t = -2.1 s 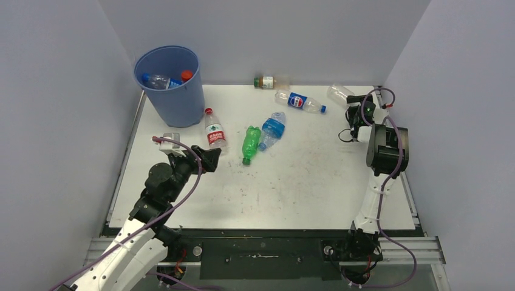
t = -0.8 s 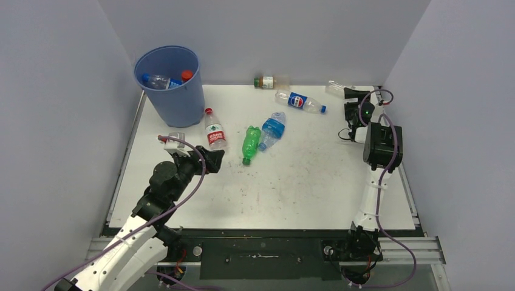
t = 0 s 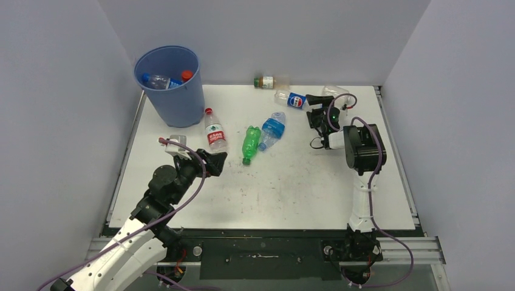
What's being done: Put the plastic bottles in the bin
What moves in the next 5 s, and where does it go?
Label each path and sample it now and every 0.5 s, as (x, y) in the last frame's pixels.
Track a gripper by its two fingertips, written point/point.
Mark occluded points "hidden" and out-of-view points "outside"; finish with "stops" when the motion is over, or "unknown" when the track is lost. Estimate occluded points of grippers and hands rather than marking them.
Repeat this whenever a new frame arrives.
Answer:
Pepsi bottle: (299, 101) (299, 97) (296, 94) (291, 97) (289, 98) (287, 97) (285, 96) (284, 97) (283, 98) (285, 101) (291, 99)
crumpled bottle with light blue label: (273, 131) (273, 131) (273, 131) (273, 131) (273, 131) (273, 131) (273, 131) (273, 131) (273, 131) (272, 136) (272, 143)
robot's right gripper: (308, 96)/(309, 112) (309, 89)/(309, 103) (305, 92)/(305, 99) (305, 106)/(305, 107) (303, 99)/(308, 116) (293, 91)/(299, 107) (290, 83)/(295, 98) (286, 88)/(293, 103) (280, 90)/(291, 104) (281, 96)/(286, 103) (288, 103)/(292, 110)

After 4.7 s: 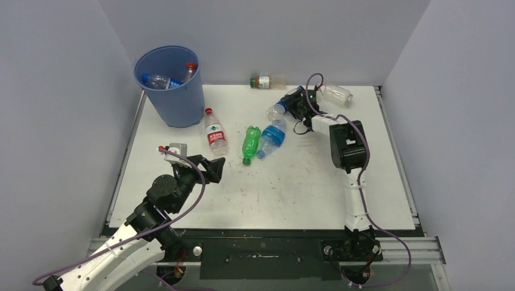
Pepsi bottle: (286, 103) (296, 95) (266, 136) (276, 163) (273, 168) (274, 167) (265, 160) (225, 127) (172, 90) (153, 63) (159, 75)
robot's left gripper: (202, 155)/(224, 157) (197, 153)/(219, 156) (212, 143)/(233, 148) (245, 126)/(256, 139) (265, 130)/(273, 140) (271, 134)/(274, 137) (260, 127)/(264, 131) (205, 101)/(213, 105) (149, 65)/(162, 65) (127, 42)/(137, 38) (127, 43)/(136, 39)
robot's right gripper: (283, 100)/(288, 107) (294, 92)/(298, 99) (263, 140)/(269, 135) (272, 172)/(277, 162) (271, 175)/(276, 165) (270, 176)/(276, 166) (269, 178)/(282, 158) (287, 165)/(299, 146) (295, 157)/(315, 153) (288, 164)/(307, 160) (284, 168)/(303, 164)

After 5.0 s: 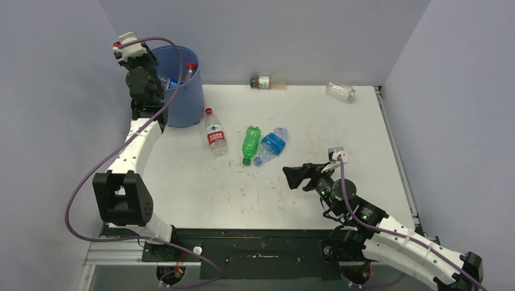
crumpled bottle with light blue label: (272, 146) (272, 146) (272, 146) (272, 146) (272, 146) (272, 146) (272, 146) (272, 146) (272, 146) (273, 148) (281, 152)
robot's left gripper: (128, 44)/(137, 40) (144, 68)/(151, 64) (145, 71)/(152, 67) (146, 62)/(148, 62) (145, 65)/(158, 60) (173, 70)/(202, 67) (200, 141)/(220, 139) (205, 143)/(223, 141) stops
robot's right gripper: (284, 168)/(303, 164) (284, 167)/(304, 163) (283, 168)/(303, 164) (284, 168)/(304, 164) (284, 168)/(304, 164) (285, 156)/(307, 155) (289, 153)/(307, 161) (279, 132)/(296, 140) (277, 126)/(294, 134) (279, 129)/(288, 134) (289, 139)/(298, 145)

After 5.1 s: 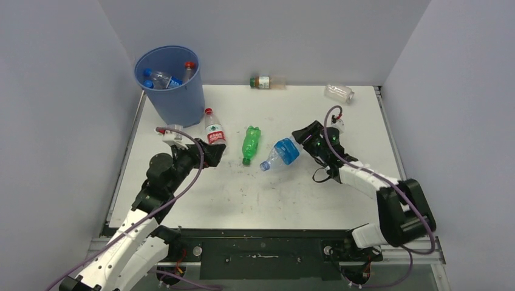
crumpled bottle with light blue label: (283, 153) (286, 153) (284, 154) (280, 153) (273, 155) (264, 175) (264, 190) (268, 181) (273, 172) (274, 166) (270, 166)
robot's left gripper: (205, 144)/(224, 144) (236, 152)/(250, 162) (249, 152)/(268, 167) (263, 150)/(270, 154) (245, 136)/(251, 140) (248, 157)/(250, 164) (250, 161)/(250, 168) (252, 155)/(252, 162) (233, 140)/(240, 162) (244, 136)/(248, 155) (254, 134)/(265, 155)
robot's right gripper: (294, 134)/(302, 140) (303, 136)/(306, 144) (301, 136)/(303, 145) (300, 138)/(302, 146) (299, 130)/(314, 136) (285, 161)/(296, 145) (270, 191)/(272, 170) (261, 195)/(263, 183) (267, 183)/(271, 173) (266, 176)/(269, 167) (261, 177)/(265, 169)

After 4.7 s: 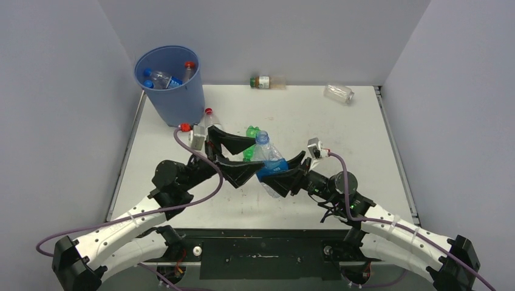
crumpled bottle with light blue label: (272, 166) (269, 166) (269, 166) (237, 118) (202, 82) (165, 49) (172, 50) (179, 58) hidden hidden (182, 71)
robot's left gripper: (256, 139)/(263, 161) (255, 124)/(265, 143) (270, 139)/(271, 144) (237, 106)/(243, 112) (169, 46)/(179, 45) (142, 33)/(151, 29) (158, 45)/(166, 41) (167, 48)/(175, 45) (177, 55)/(185, 54) (180, 62)/(192, 60) (170, 52)/(195, 46)
robot's right gripper: (262, 176)/(266, 168) (261, 177)/(264, 169) (262, 178)/(265, 170) (266, 177)/(277, 161) (287, 172)/(304, 165) (283, 182)/(301, 178) (282, 181)/(300, 178) (282, 181)/(300, 178) (281, 180)/(300, 177) (283, 168)/(304, 164) (286, 160)/(307, 156)

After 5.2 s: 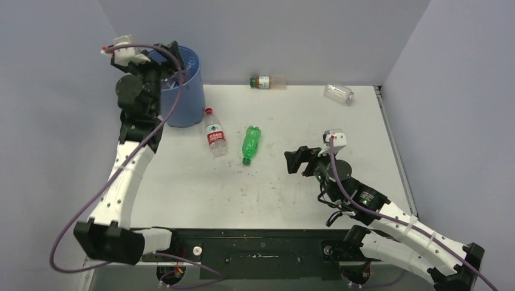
green bottle: (251, 145) (251, 145) (251, 145) (251, 145) (264, 155) (278, 164) (295, 163) (291, 165) (281, 159) (268, 150) (263, 157)
robot's left gripper: (148, 50)/(176, 42) (183, 130)/(202, 124) (182, 141)/(200, 136) (184, 144)/(203, 140) (187, 145)/(207, 141) (206, 148)/(224, 150) (249, 163)/(259, 179) (275, 177)/(282, 194) (286, 179)/(290, 190) (271, 173)/(275, 179) (238, 156)/(239, 164)
robot's right gripper: (286, 152)/(310, 149) (278, 148)/(297, 151) (248, 140)/(267, 142) (245, 137)/(264, 140) (251, 138)/(262, 140) (272, 145)/(283, 145) (290, 149)/(296, 145) (289, 150)/(291, 145) (285, 154)/(287, 148) (284, 154)/(294, 144) (290, 162)/(304, 145)

